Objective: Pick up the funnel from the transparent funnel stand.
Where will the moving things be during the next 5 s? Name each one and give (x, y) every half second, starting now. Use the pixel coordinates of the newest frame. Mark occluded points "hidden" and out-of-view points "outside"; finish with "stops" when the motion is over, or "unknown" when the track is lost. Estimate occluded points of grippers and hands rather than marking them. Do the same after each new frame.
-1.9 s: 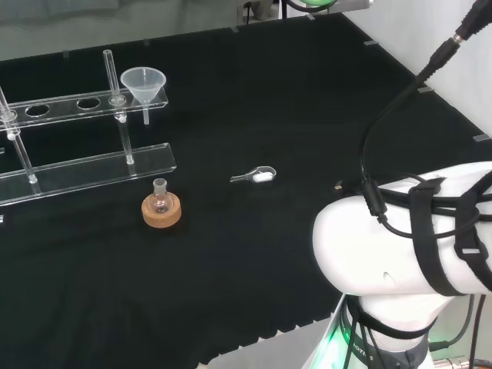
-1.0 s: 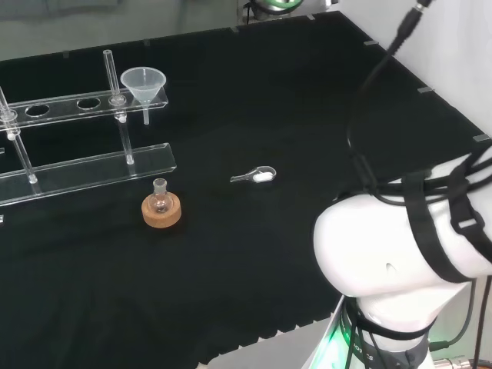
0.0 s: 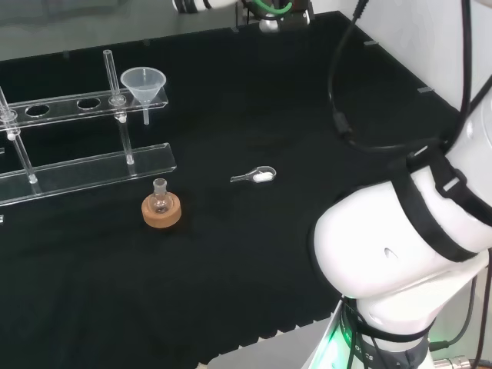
robot's hand: outside outside outside (144, 19) (136, 31) (132, 42) (125, 47) (132, 55) (132, 56) stops

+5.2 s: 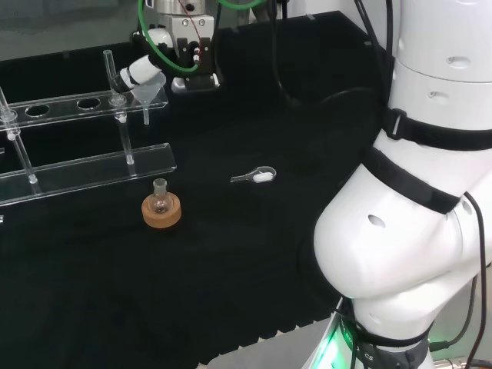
robot's hand: (129, 59) (121, 63) (128, 60) (132, 59) (128, 62) (126, 68) (124, 76) (121, 76) (118, 74) (127, 81) (123, 78)

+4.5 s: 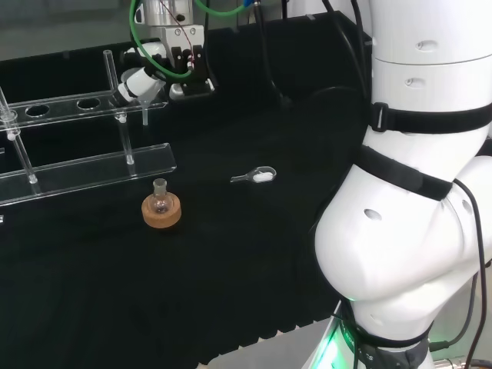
translucent plastic funnel: (144, 88) (143, 87) (143, 87) (144, 88) (144, 90) (146, 95) (147, 99) (149, 100) (151, 98) (153, 93) (153, 81)
robot's hand: (127, 81) (123, 78) (123, 79) (123, 81) (126, 82) (129, 85) (135, 92) (139, 92) (145, 92) (148, 90) (139, 73)

